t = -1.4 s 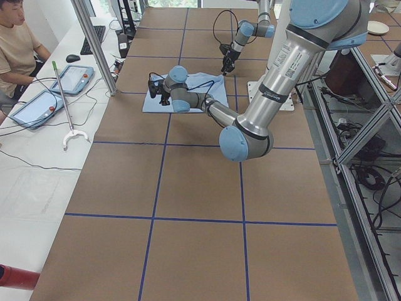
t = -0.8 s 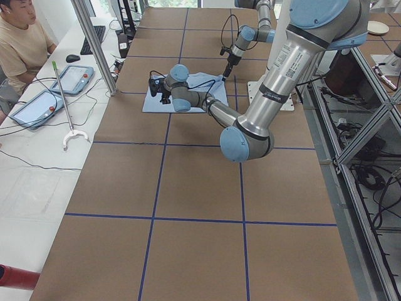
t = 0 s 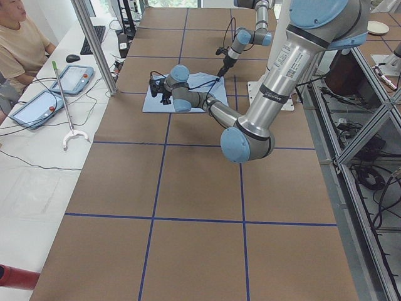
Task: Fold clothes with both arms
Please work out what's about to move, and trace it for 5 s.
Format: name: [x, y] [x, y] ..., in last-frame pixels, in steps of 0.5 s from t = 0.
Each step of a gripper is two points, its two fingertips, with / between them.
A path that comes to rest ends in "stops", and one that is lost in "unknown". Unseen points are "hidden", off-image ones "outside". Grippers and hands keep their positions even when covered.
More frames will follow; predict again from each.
robot's left gripper: [162, 102]/[160, 93] [162, 102]/[160, 93] [162, 102]/[160, 93] [162, 102]/[160, 93] [162, 102]/[160, 93] [162, 102]/[161, 93] [180, 98]/[177, 90] [215, 102]/[211, 95] [226, 107]/[222, 101] [231, 108]/[227, 102] [233, 107]/[229, 102]
robot's right gripper: [217, 81]/[221, 77] [217, 81]/[220, 78] [217, 80]/[221, 76] [217, 80]/[221, 76] [218, 79]/[219, 79] [218, 77]/[219, 77] [219, 75]/[219, 75] stops

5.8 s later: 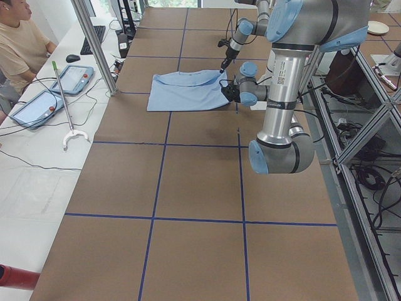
light blue shirt: [189, 91] [194, 91] [193, 91] [188, 92] [184, 92] [181, 93] [180, 94] stops
robot's left gripper: [231, 101]/[231, 101] [236, 90]/[236, 89] [227, 79]/[227, 78] [195, 77]/[195, 76] [175, 83]/[175, 83] [161, 93]/[161, 93] [140, 98]/[138, 88] [140, 105]/[141, 90] [126, 131]/[136, 116] [110, 159]/[125, 142] [125, 182]/[139, 164]
robot's right gripper: [221, 73]/[221, 73] [228, 70]/[228, 70] [224, 62]/[224, 62] [199, 58]/[200, 58] [185, 60]/[185, 60] [169, 67]/[170, 67] [147, 62]/[155, 59] [148, 49]/[155, 45] [157, 21]/[161, 17] [168, 5]/outside outside

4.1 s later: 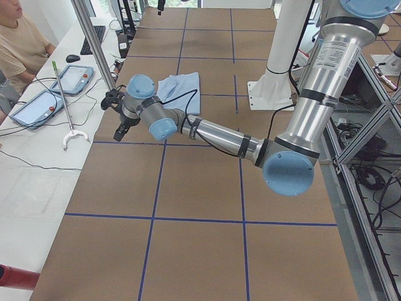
robot's left gripper: [119, 139]/[131, 124] [111, 166]/[126, 148] [131, 188]/[144, 169] [150, 193]/[162, 173] [179, 196]/[189, 176] [178, 191]/[189, 172] [174, 185]/[186, 166] [172, 186]/[184, 168] [168, 196]/[179, 177] [168, 198]/[178, 179] [169, 199]/[179, 179]
robot's right gripper: [161, 15]/[163, 11] [171, 2]/outside [182, 0]/outside [185, 2]/outside [186, 3]/outside [189, 5]/outside [190, 5]/[190, 0] [191, 6]/[191, 1] [191, 7]/[191, 2] stops

